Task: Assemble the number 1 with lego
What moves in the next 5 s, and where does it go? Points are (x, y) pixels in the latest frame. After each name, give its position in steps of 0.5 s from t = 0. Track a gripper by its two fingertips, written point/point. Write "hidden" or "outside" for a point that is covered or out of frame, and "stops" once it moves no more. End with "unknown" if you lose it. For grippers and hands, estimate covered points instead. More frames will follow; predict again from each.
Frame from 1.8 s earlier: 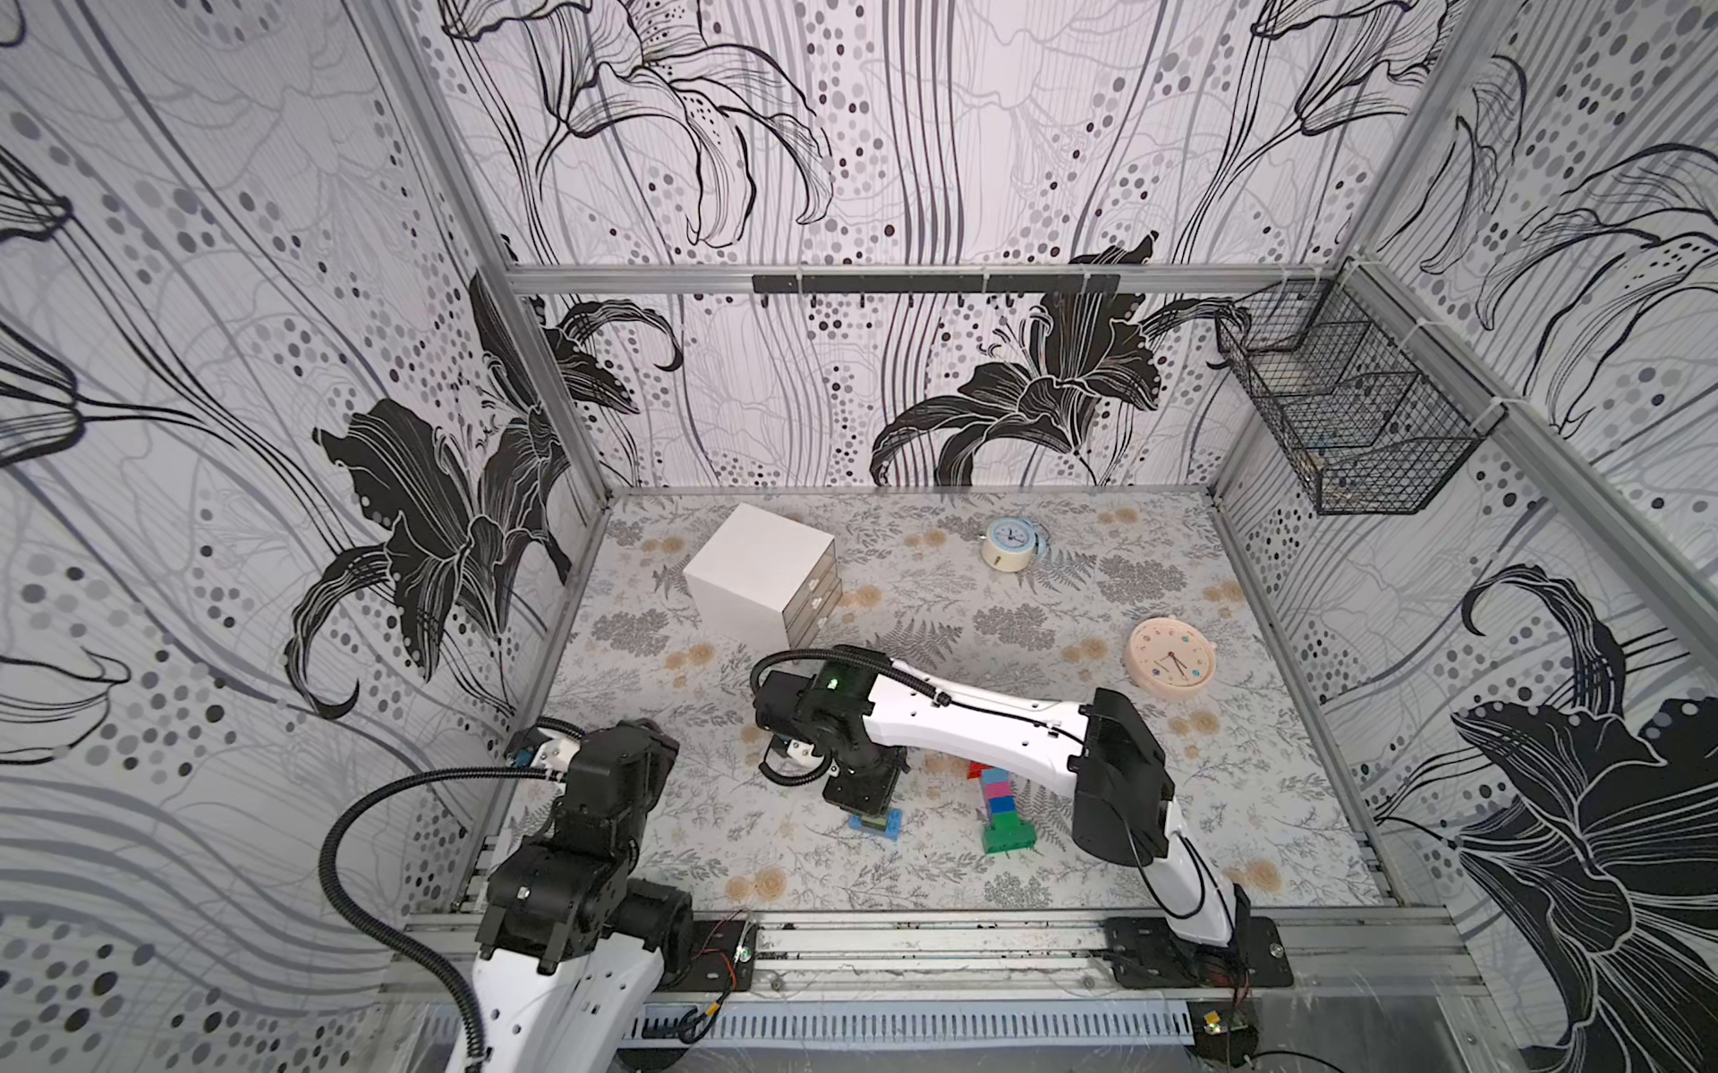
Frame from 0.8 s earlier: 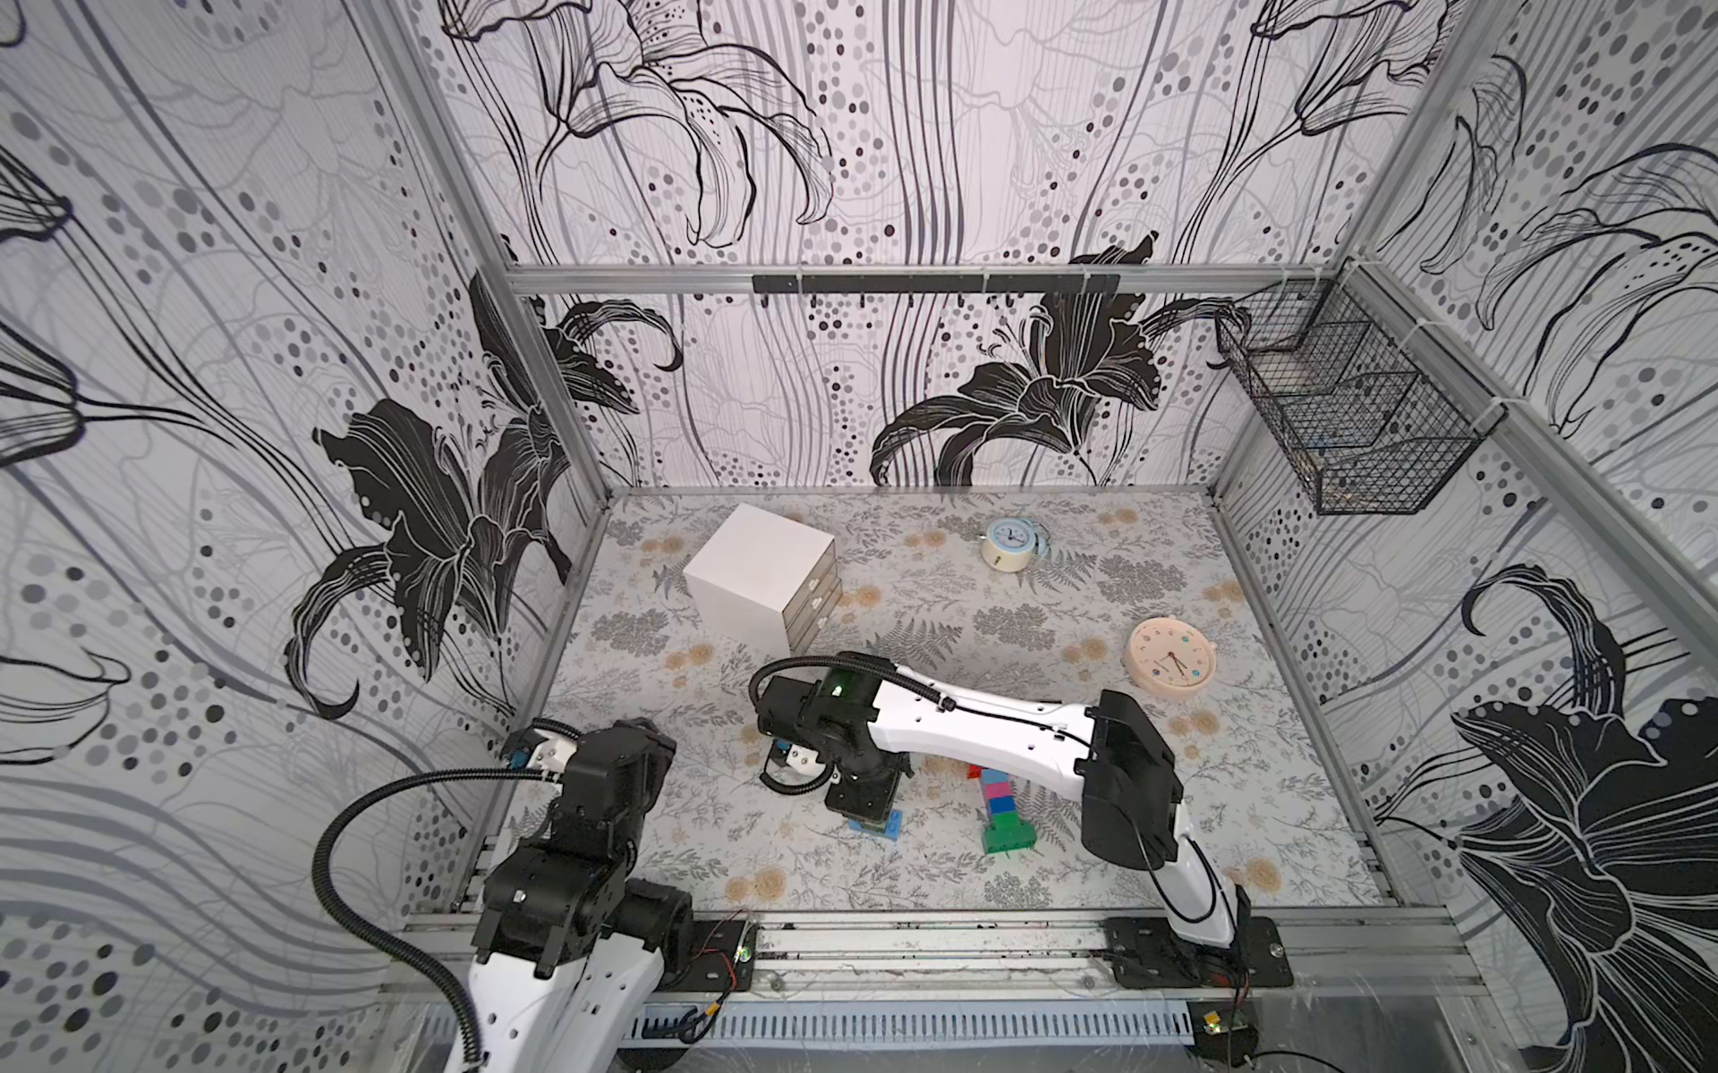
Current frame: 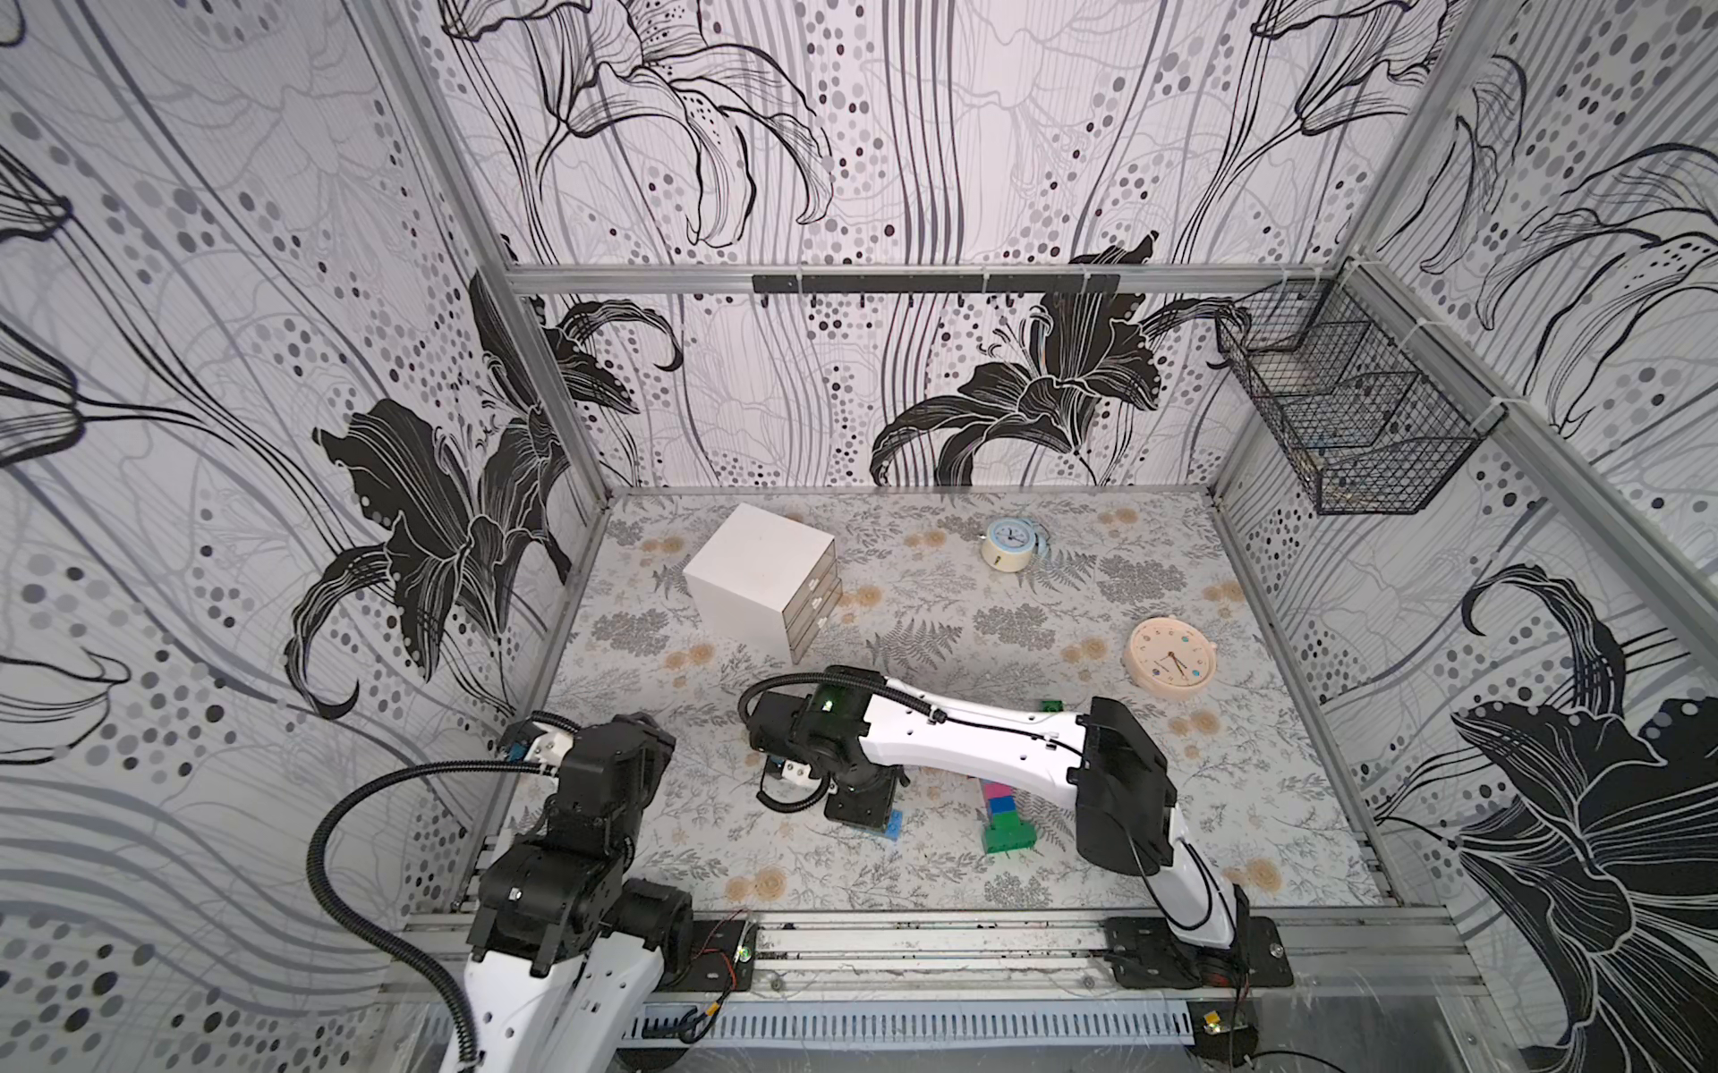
small green lego brick: (1058, 719) hidden hidden hidden hidden (1058, 719) (1058, 719) (1045, 702) (1018, 664) (949, 630) (888, 616)
robot's left gripper: (620, 761)/(646, 718) (620, 761)/(646, 718) (619, 760)/(647, 718) (648, 744)/(682, 706) (693, 736)/(728, 704) (695, 732)/(731, 700) (699, 728)/(734, 695) (700, 727)/(734, 694) (718, 699)/(752, 672) (818, 629)/(832, 626) (867, 631)/(869, 645)
robot's right gripper: (874, 818)/(880, 793) (873, 815)/(881, 791) (853, 806)/(873, 765) (966, 724)/(1001, 705) (1030, 735)/(1074, 730) (1025, 719)/(1064, 713) (1038, 714)/(1073, 705) (1043, 718)/(1063, 712) (1022, 690)/(1043, 685) (934, 615)/(947, 608) (871, 609)/(878, 599)

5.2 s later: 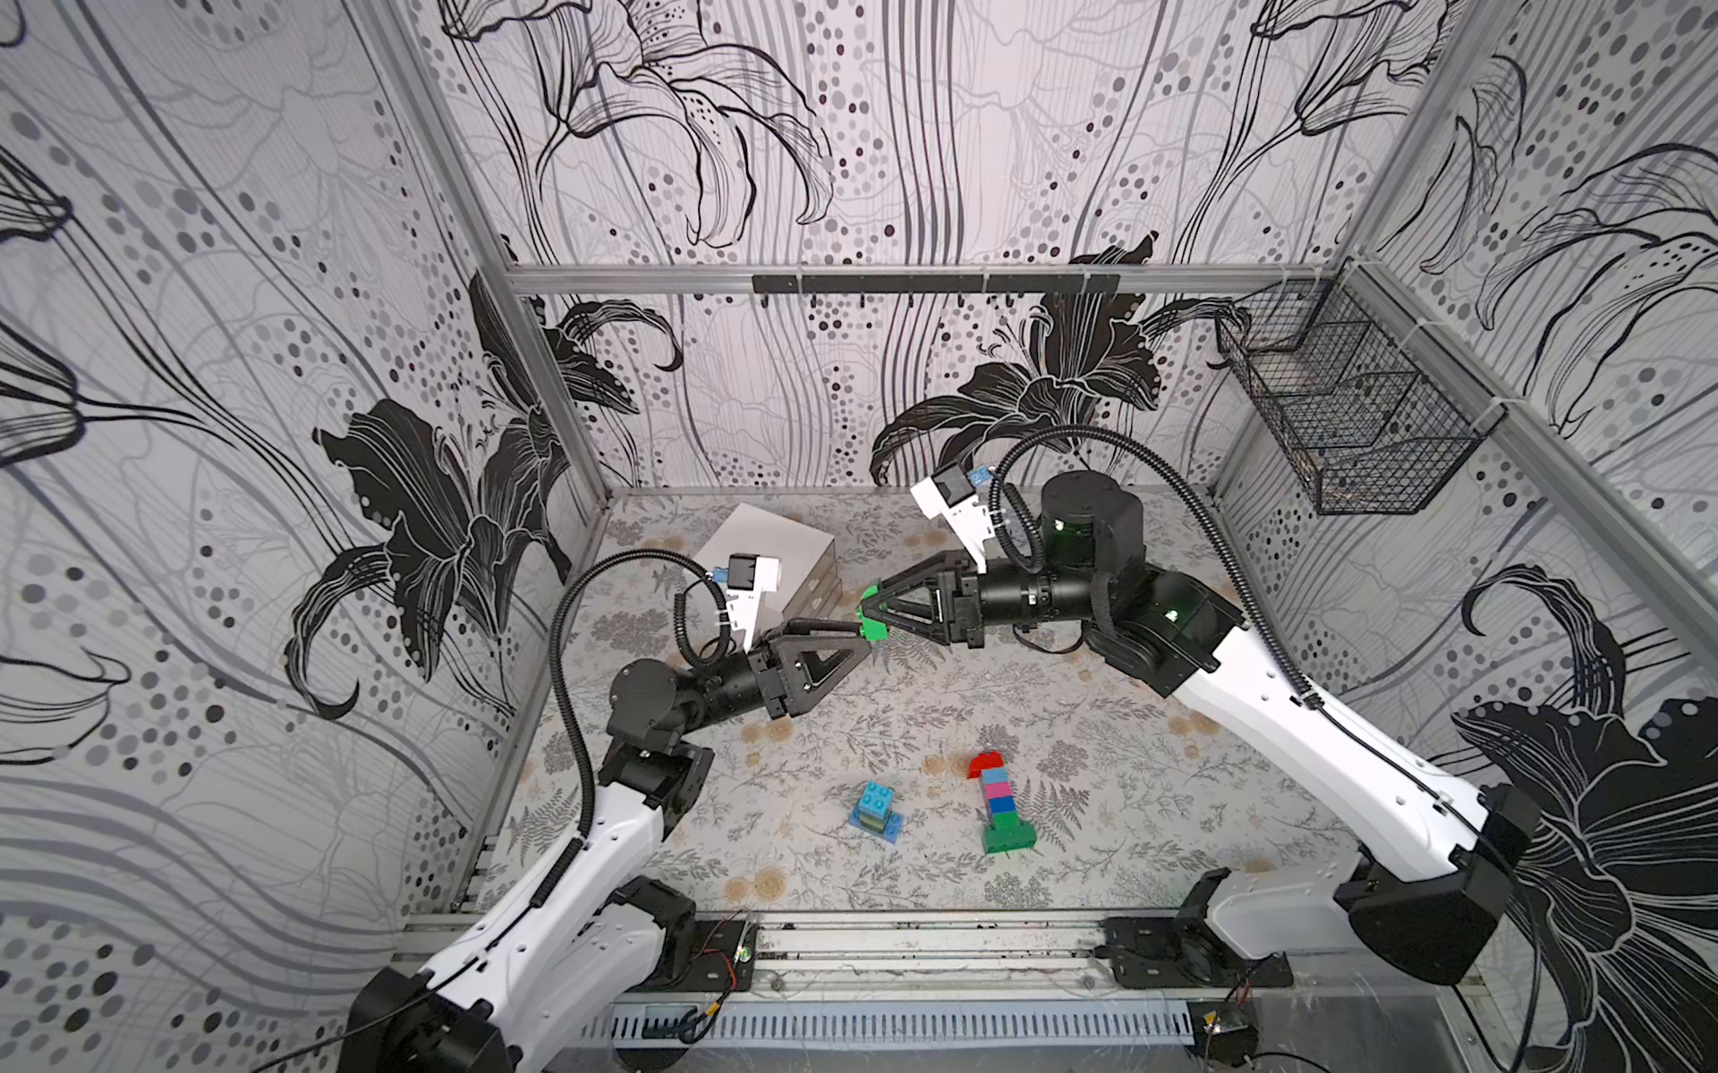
small green lego brick: (872, 614) (865, 613) (860, 612) (862, 627) (867, 710) (886, 768) hidden hidden hidden hidden hidden
robot's left gripper: (870, 626)/(868, 642) (871, 622)/(861, 647) (868, 624)/(864, 637) (867, 636)/(871, 644) (861, 718)/(869, 742) (871, 778)/(869, 805) (830, 722)/(852, 731) (794, 750)/(812, 736) (804, 773)/(818, 756) (767, 740)/(806, 686) (606, 723)/(648, 665)
robot's right gripper: (864, 605)/(870, 595) (858, 610)/(865, 600) (850, 617)/(856, 607) (865, 622)/(887, 599) (968, 649)/(1003, 632) (985, 702)/(1019, 695) (994, 703)/(1030, 700) (997, 699)/(1034, 695) (1001, 698)/(1037, 695) (954, 705)/(992, 686) (797, 754)/(821, 714)

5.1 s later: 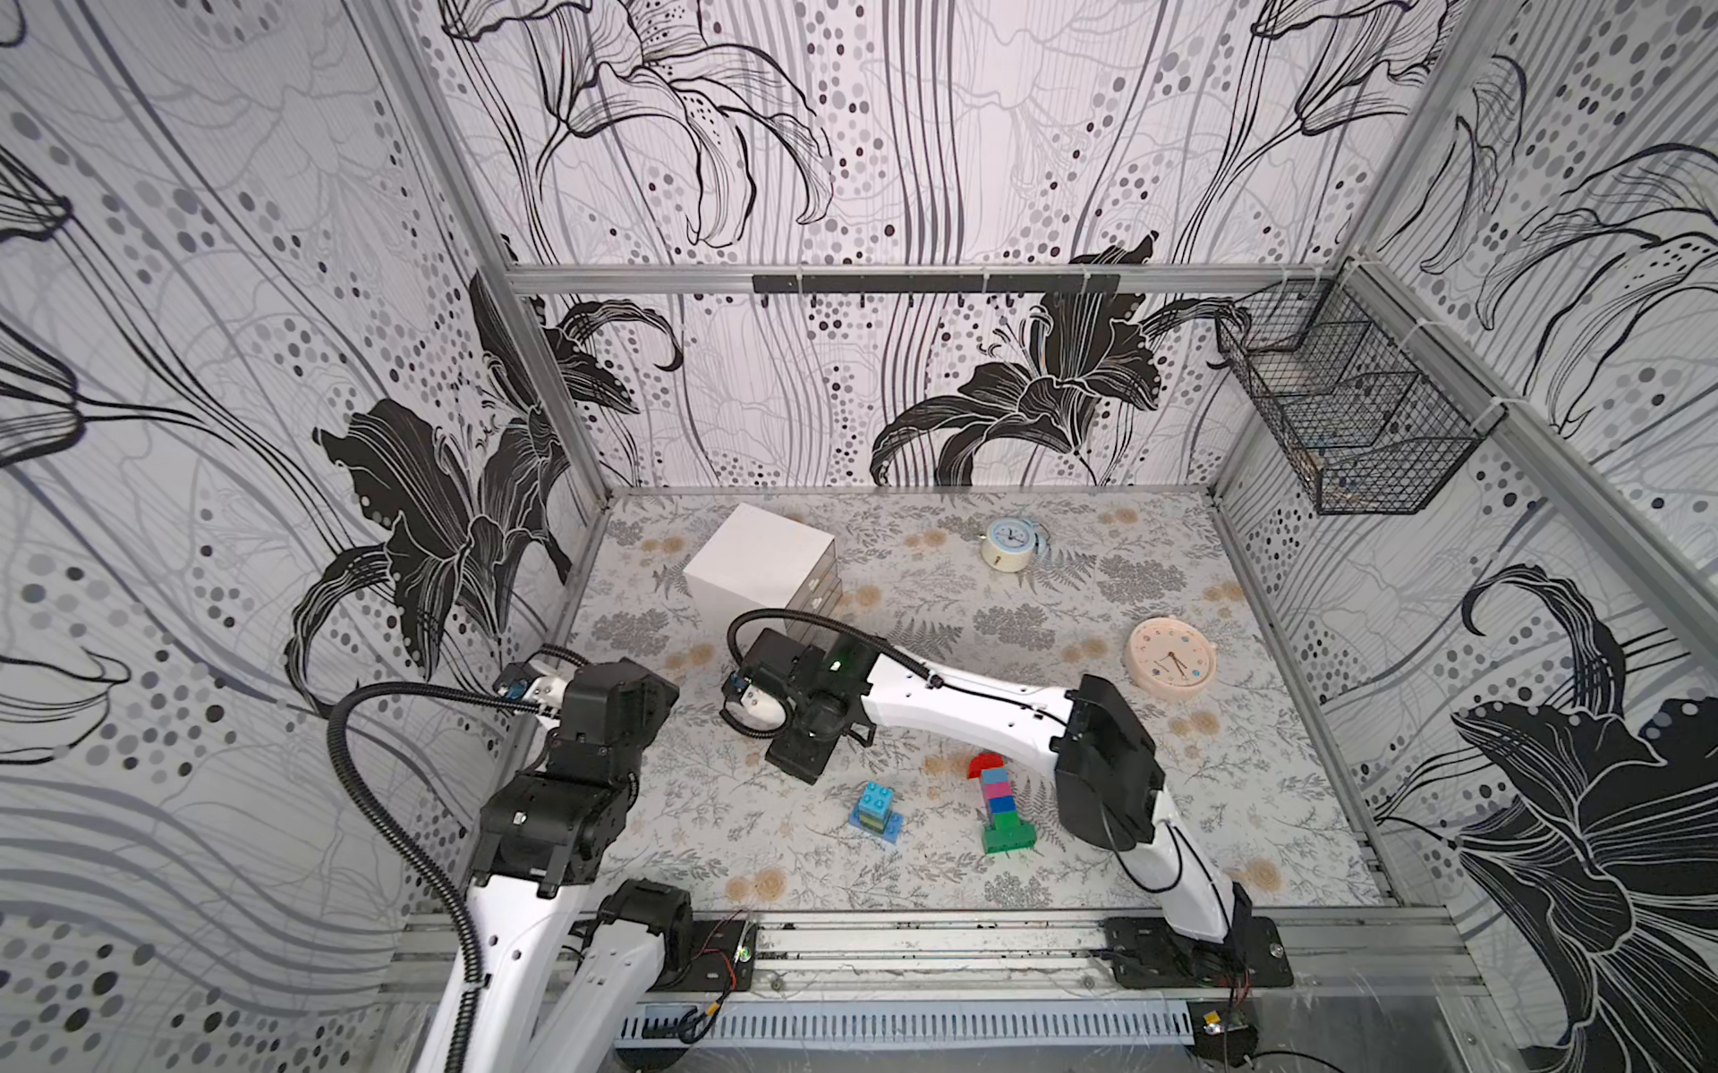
robot's left gripper: (599, 730)/(643, 671) (581, 743)/(627, 683) (579, 744)/(626, 683) (580, 743)/(628, 684) (611, 755)/(658, 698) (617, 755)/(663, 698) (618, 756)/(664, 699) stops
robot's right gripper: (789, 766)/(811, 725) (800, 775)/(815, 743) (806, 770)/(816, 749) (837, 747)/(849, 724) (887, 805)/(896, 779) (880, 804)/(889, 779) stops

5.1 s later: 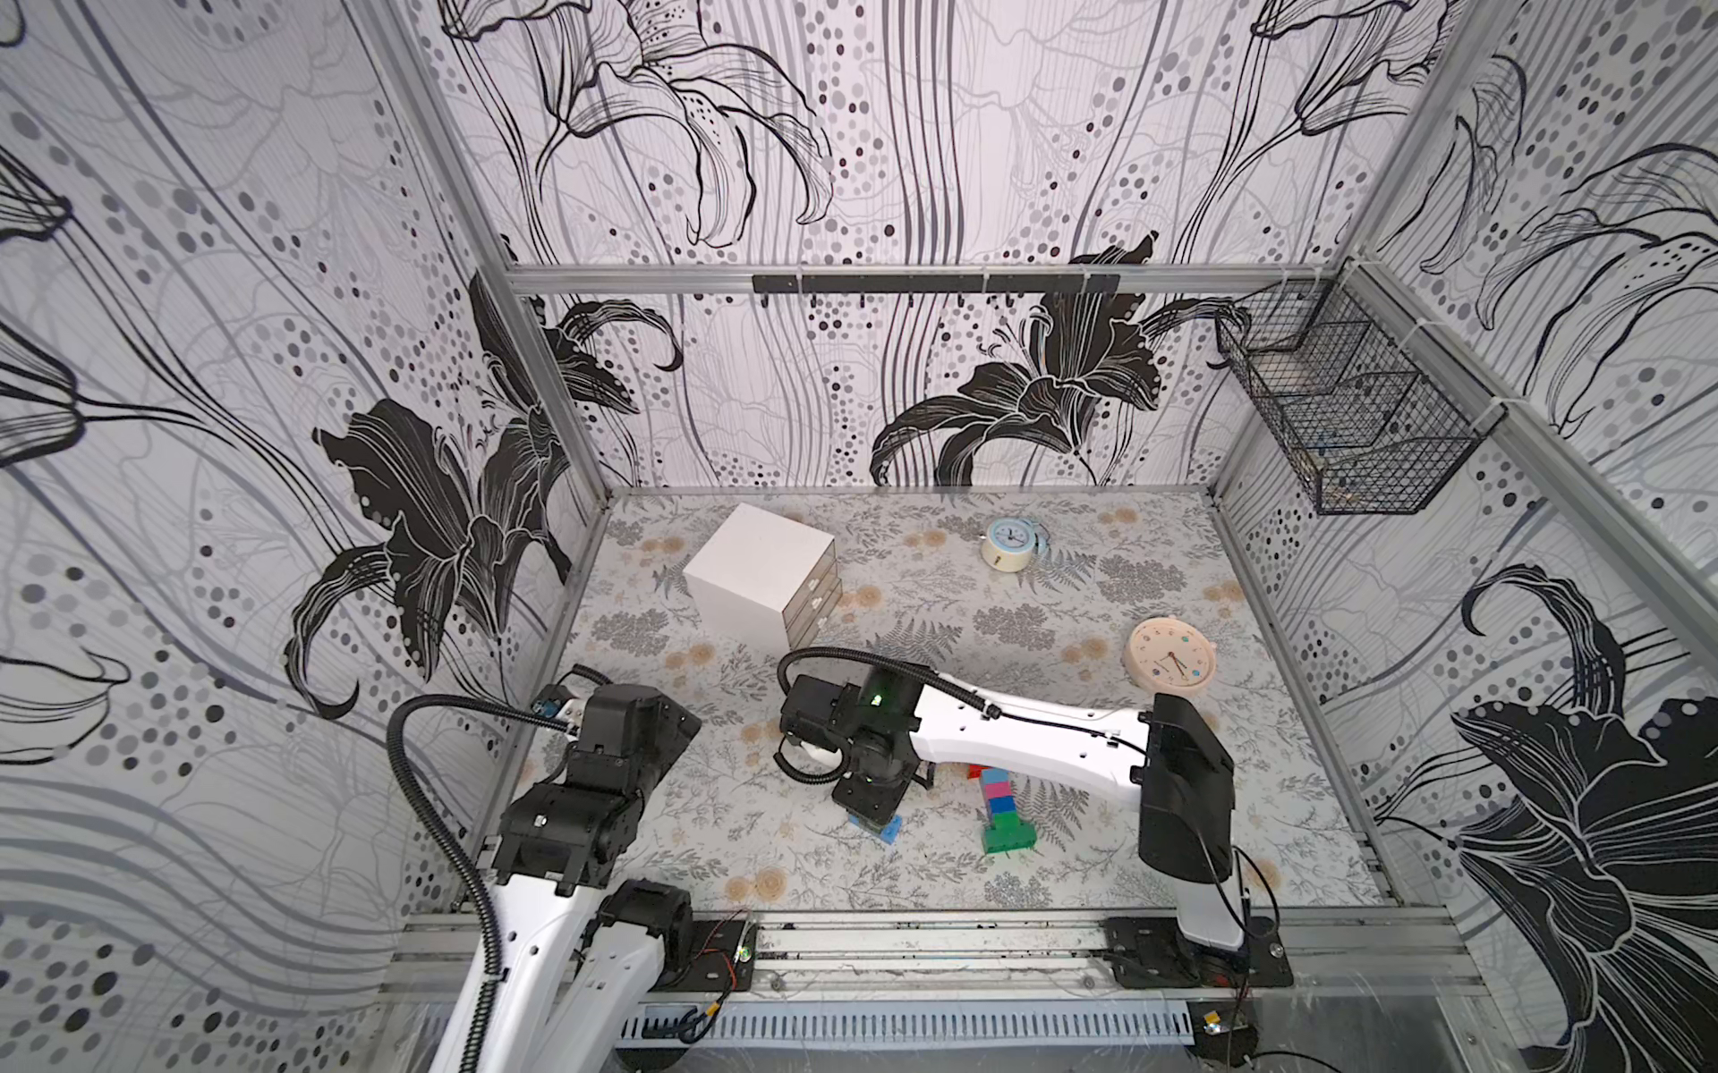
lego stack with blue base: (875, 813) (870, 818) (870, 818) (870, 818) (870, 803) (871, 777) (872, 751) (865, 754) (860, 752) (851, 761) (846, 774)
robot's left gripper: (629, 763)/(675, 707) (627, 760)/(679, 703) (700, 745)/(745, 716) (726, 743)/(774, 721) (714, 739)/(763, 714) (734, 714)/(787, 701) (839, 708)/(881, 745) (863, 713)/(889, 750) (870, 714)/(885, 735) (860, 721)/(877, 737) (845, 752)/(867, 752)
robot's right gripper: (873, 812)/(885, 789) (857, 822)/(889, 770) (878, 778)/(918, 738) (852, 808)/(884, 766) (861, 812)/(874, 791) (864, 789)/(880, 771) (883, 718)/(898, 709) (874, 719)/(889, 712) (869, 714)/(884, 709) (902, 672)/(944, 677) (1019, 677)/(1072, 686)

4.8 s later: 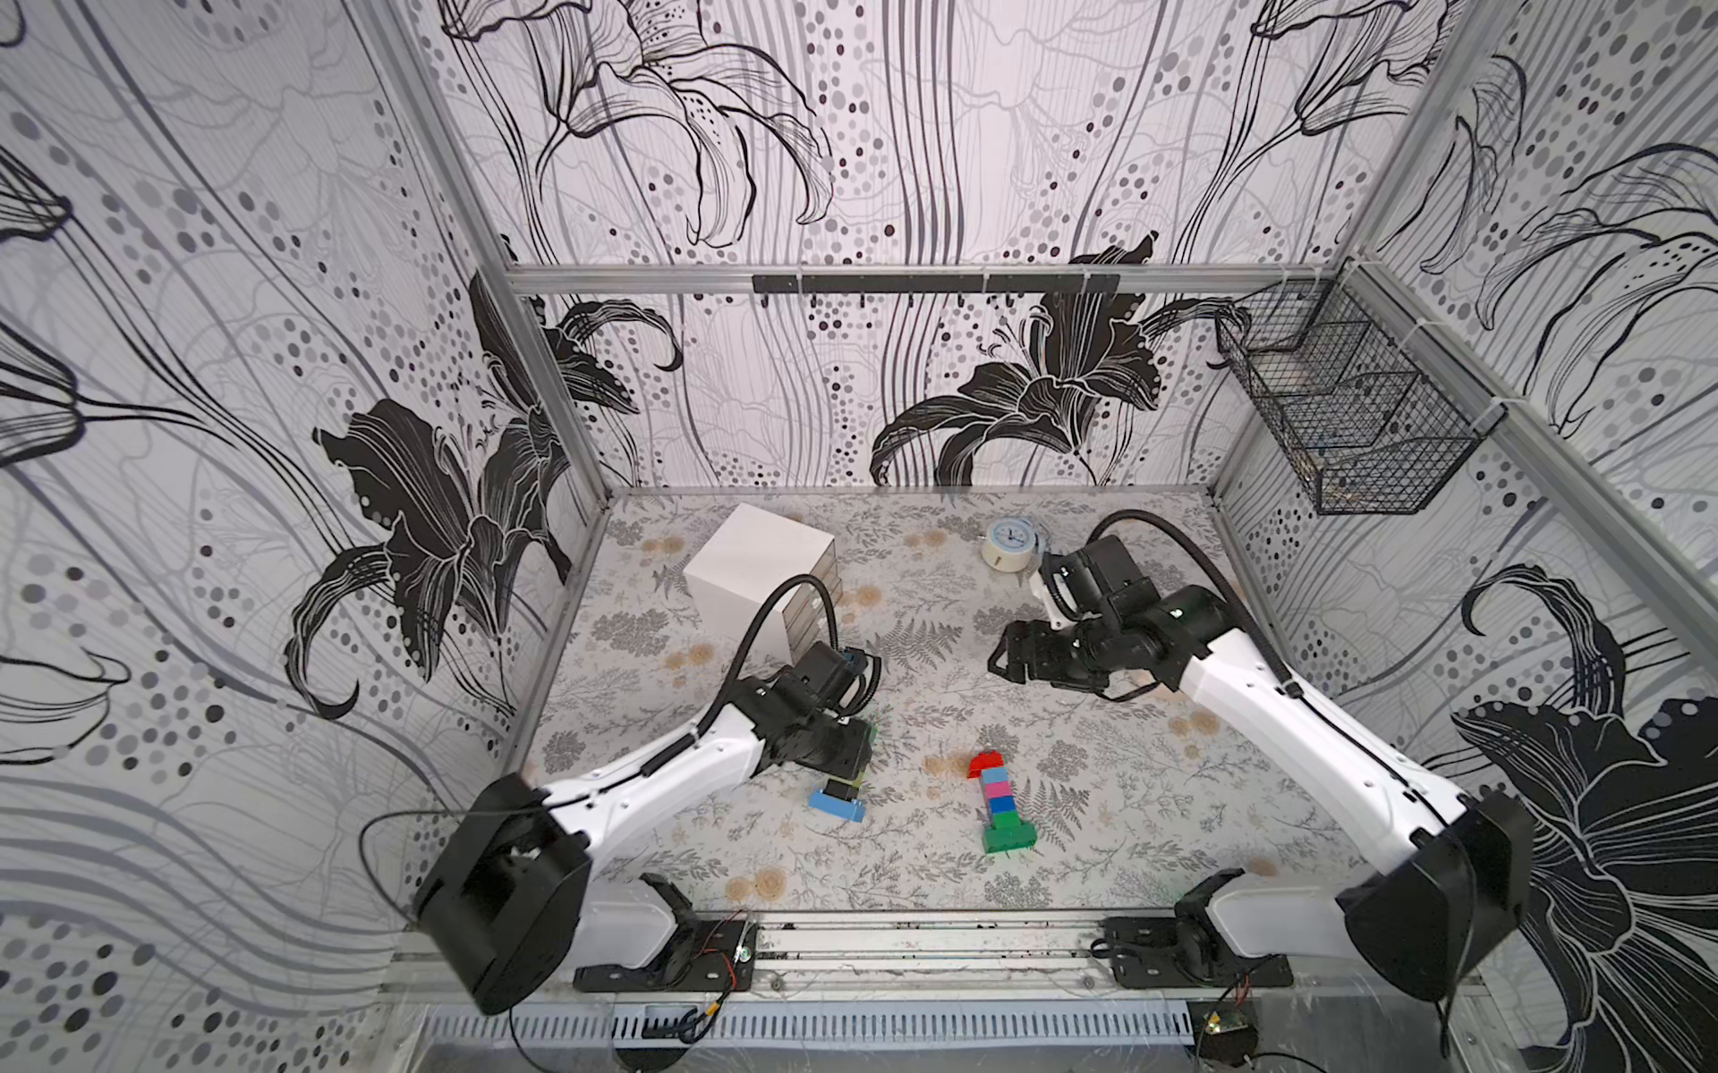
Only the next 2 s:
robot's left gripper: (849, 752)/(869, 757) (839, 740)/(861, 738) (808, 735)/(873, 722) (629, 669)/(696, 640) (651, 650)/(713, 637)
robot's right gripper: (990, 665)/(1040, 673) (1036, 677)/(1090, 687) (1045, 684)/(1103, 694) (1105, 706)/(1174, 708) (1094, 645)/(1157, 644)

